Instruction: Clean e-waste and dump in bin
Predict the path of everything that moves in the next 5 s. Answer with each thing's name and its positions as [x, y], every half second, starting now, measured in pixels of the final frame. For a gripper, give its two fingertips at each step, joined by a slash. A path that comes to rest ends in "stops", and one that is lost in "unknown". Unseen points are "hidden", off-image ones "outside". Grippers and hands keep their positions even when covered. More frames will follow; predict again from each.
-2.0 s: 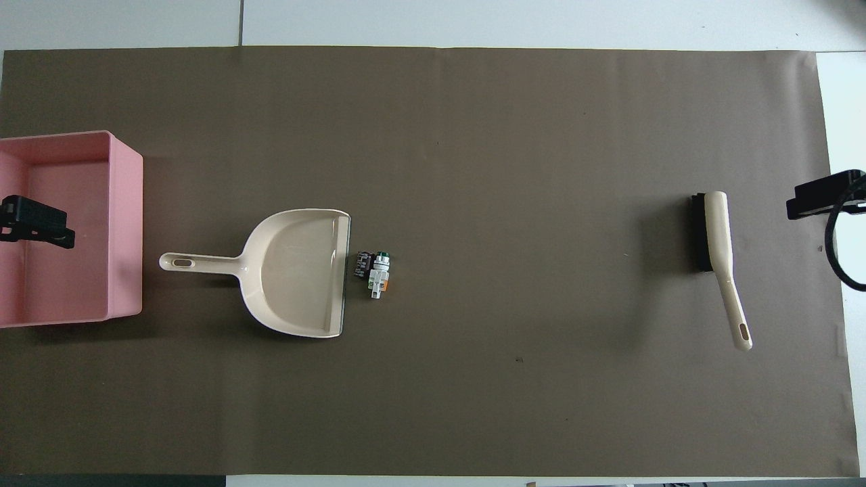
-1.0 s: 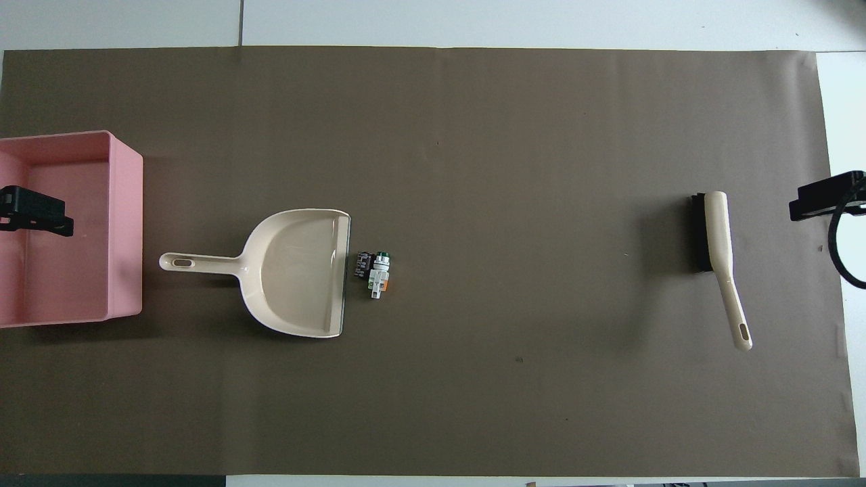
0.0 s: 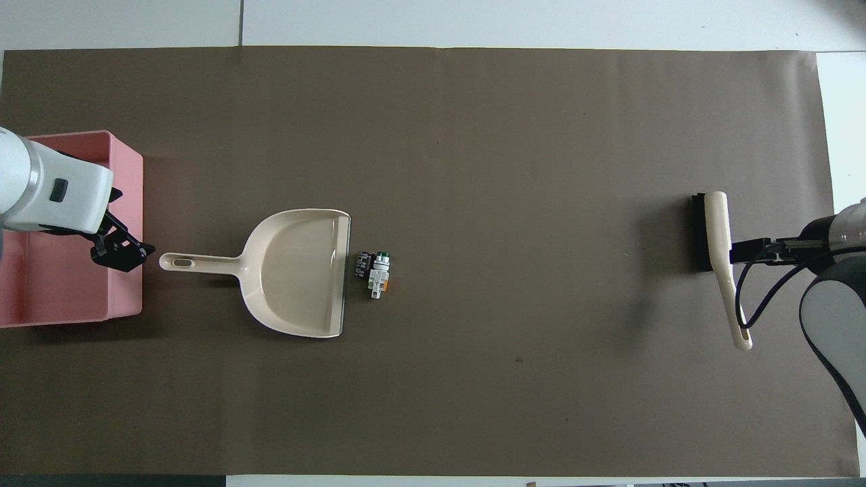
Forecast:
beige hand brush with black bristles: [720, 262] [720, 262] [720, 262] [720, 262] [719, 260] [708, 246] [608, 248] [521, 280] [477, 294] [425, 296] [386, 306]
robot's left gripper: [146, 249]/[116, 199] [192, 268]/[180, 217] [197, 288]/[194, 240] [205, 291]/[204, 247] [209, 276]/[209, 259] [194, 272]/[193, 254] [205, 269]/[207, 252] [209, 273]/[210, 255] stops
robot's right gripper: [794, 257]/[733, 256] [763, 286]/[712, 287] [753, 297]/[706, 297] [742, 296]/[705, 296] [727, 295]/[714, 295] [721, 279]/[707, 279] [615, 283]/[600, 283] [534, 321]/[519, 323] [496, 334]/[482, 336] [438, 331]/[425, 332] [398, 343]/[384, 344]

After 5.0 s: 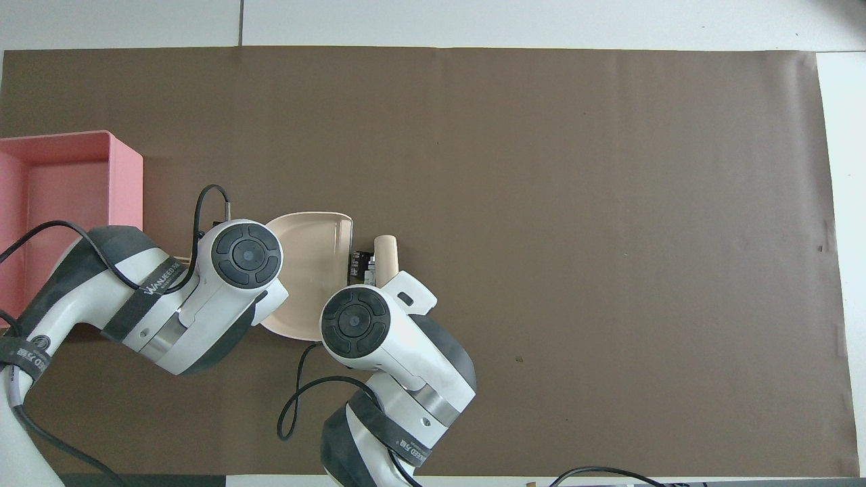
beige dustpan: [287, 275] [288, 275] [291, 275] [279, 266] [204, 234] [54, 217] [1, 224] [0, 221] [2, 217] hidden [62, 221]
beige hand brush with black bristles: [387, 306] [332, 314] [348, 320] [456, 292] [647, 251] [727, 251] [721, 264] [722, 266] [724, 269] stops
small black electronic component: [357, 265] [285, 247] [301, 254] [286, 243] [204, 207] [63, 189] hidden [1, 203] hidden [93, 280] hidden
white switch with green button: [371, 276] [299, 290] [304, 290] [293, 283] [219, 254] [75, 240] hidden [0, 241] [48, 228] [89, 225] hidden
robot's left gripper: [209, 277]/[211, 259] [213, 279]/[215, 261] [222, 275]/[224, 258] [227, 274]/[228, 257] [138, 244]/[138, 225] outside outside outside outside outside outside
robot's right gripper: [399, 343]/[385, 344] [342, 353]/[328, 354] [334, 354]/[320, 355] [437, 342]/[420, 343] [659, 287]/[642, 288] [745, 288]/[729, 289] [737, 298]/[723, 299] [737, 299]/[724, 300] [739, 302]/[725, 303] [746, 303]/[717, 304] [744, 265]/[690, 269]

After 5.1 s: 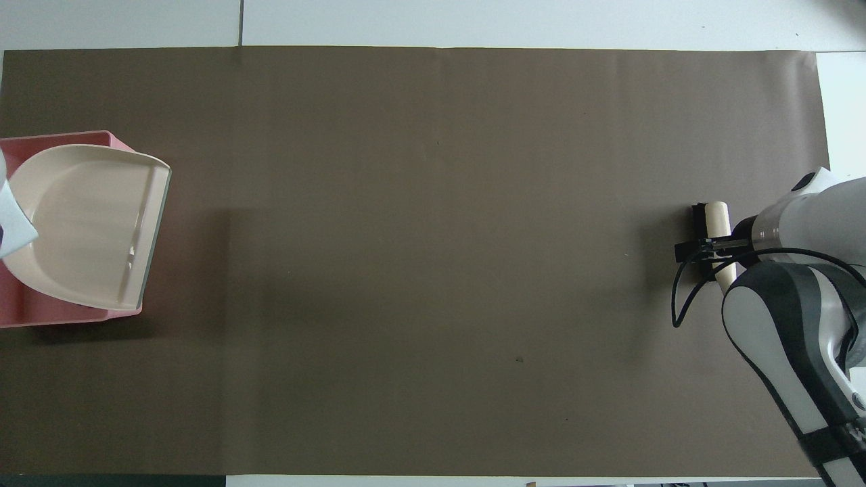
beige dustpan: [62, 221] [242, 264] [296, 266] [314, 271] stops
robot's left gripper: outside [155, 257]/[159, 238] [223, 267]/[224, 249] [245, 276]/[246, 259] [244, 274]/[245, 257] [241, 280]/[241, 240] [209, 284]/[181, 238] [188, 262]/[132, 250] [87, 222]/[17, 222] [30, 221]/outside [28, 226]/outside
robot's right gripper: [737, 253]/[681, 256] [818, 201]/[744, 200] outside/[827, 195] outside/[802, 205] outside/[802, 203] outside/[798, 208] stops

